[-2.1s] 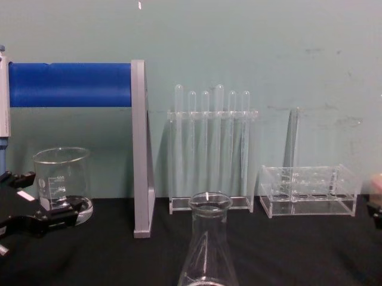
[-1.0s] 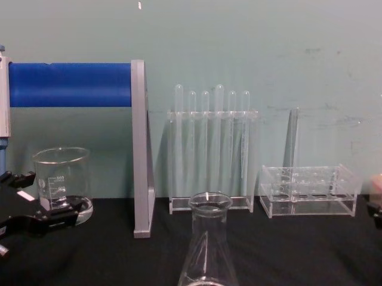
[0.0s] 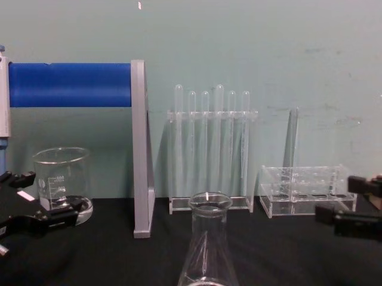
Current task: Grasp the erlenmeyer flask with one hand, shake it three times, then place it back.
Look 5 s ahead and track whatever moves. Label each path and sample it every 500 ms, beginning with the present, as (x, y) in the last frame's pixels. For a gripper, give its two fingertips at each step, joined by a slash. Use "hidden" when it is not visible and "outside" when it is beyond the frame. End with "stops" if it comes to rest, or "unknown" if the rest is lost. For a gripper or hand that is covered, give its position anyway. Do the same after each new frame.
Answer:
glass erlenmeyer flask: (209, 260) (209, 260) (209, 260) (209, 260) (209, 260) (209, 260) (209, 259) (212, 250) (219, 211) (233, 183) (248, 176)
robot's right gripper: (321, 207)/(354, 180) (276, 234)/(303, 202) (233, 251)/(261, 215) (201, 239)/(232, 204) (184, 233)/(216, 201) (180, 232)/(212, 200) (183, 227)/(208, 202) (189, 221)/(204, 206) (197, 173)/(214, 163) (222, 129)/(242, 121) (234, 128)/(255, 120)

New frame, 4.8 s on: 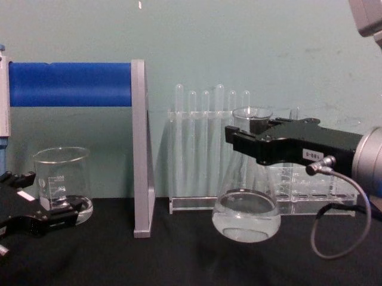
glass erlenmeyer flask: (247, 177) (250, 175) (222, 195) (194, 214) (166, 234) (159, 246) (193, 208) (255, 179) (272, 169) (227, 192) (183, 225)
robot's right gripper: (231, 130)/(252, 122) (234, 128)/(256, 121) (227, 132)/(248, 124) (183, 149)/(205, 139) (141, 177)/(162, 159) (128, 193)/(149, 171) (175, 152)/(195, 140) (254, 124)/(275, 118) (271, 123)/(293, 117) (205, 139)/(226, 131) (156, 171)/(176, 155)

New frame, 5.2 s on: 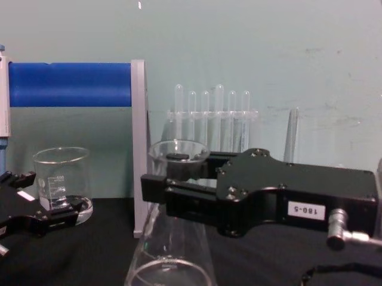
glass erlenmeyer flask: (171, 237) (174, 231) (222, 202) (271, 172) (248, 186) (224, 200) (196, 225) (187, 231) (223, 196) (260, 172) (260, 168)
robot's right gripper: (147, 180)/(167, 162) (149, 175)/(170, 158) (206, 140)/(226, 131) (259, 126)/(278, 120) (259, 125)/(279, 119) (210, 145)/(230, 137) (169, 176)/(191, 164) (164, 173)/(186, 161) (205, 142)/(225, 134) (248, 124)/(268, 118) (273, 121)/(293, 116)

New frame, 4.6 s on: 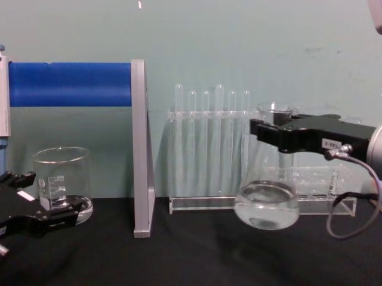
glass erlenmeyer flask: (268, 168) (259, 168) (249, 169) (224, 179) (220, 181) (218, 201) (215, 220) (213, 234) (214, 244) (214, 252) (214, 253)
robot's right gripper: (257, 123)/(277, 118) (273, 120)/(293, 115) (242, 118)/(263, 112) (208, 126)/(229, 119) (205, 126)/(225, 119) (201, 149)/(222, 141) (198, 172)/(218, 162) (196, 187)/(216, 178) (197, 200)/(217, 190) (196, 210)/(216, 199) (196, 211)/(216, 200)

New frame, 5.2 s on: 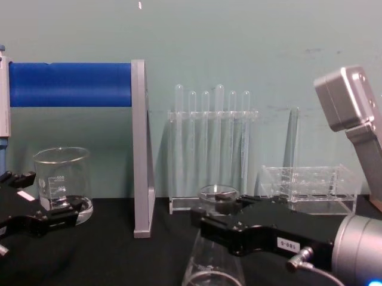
robot's right gripper: (195, 211)/(217, 199) (185, 217)/(226, 195) (184, 218)/(228, 194) (184, 218)/(227, 194) (187, 222)/(230, 197) (202, 232)/(242, 203) (235, 239)/(271, 207) (262, 213)/(298, 186) (273, 159)/(319, 148) (282, 161)/(332, 151) (286, 189)/(335, 172)

